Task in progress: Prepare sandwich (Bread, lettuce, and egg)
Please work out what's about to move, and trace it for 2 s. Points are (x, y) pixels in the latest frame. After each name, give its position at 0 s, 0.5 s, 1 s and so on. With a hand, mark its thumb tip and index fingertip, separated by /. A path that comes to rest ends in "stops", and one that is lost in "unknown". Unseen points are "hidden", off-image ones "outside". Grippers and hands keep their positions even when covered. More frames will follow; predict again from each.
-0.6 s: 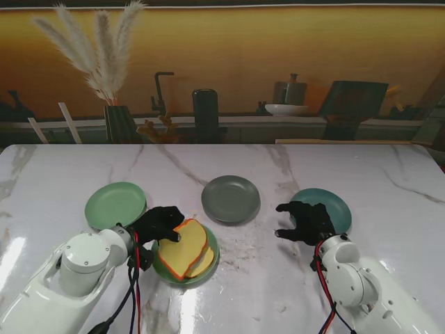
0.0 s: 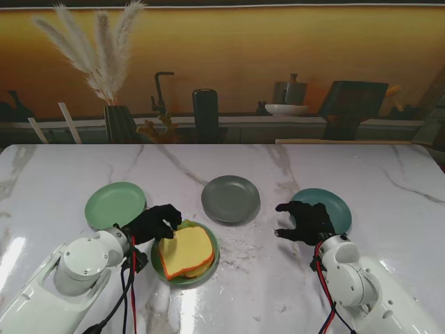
left robot hand: (173, 236)/(175, 227) (174, 230)/(181, 212) (175, 218)/(179, 190) (174, 221)/(178, 192) (175, 224)/(178, 198)
right robot hand: (276, 233)/(277, 209) (276, 233)/(276, 208) (274, 228)/(274, 201) (263, 223)/(262, 191) (257, 222)/(256, 189)

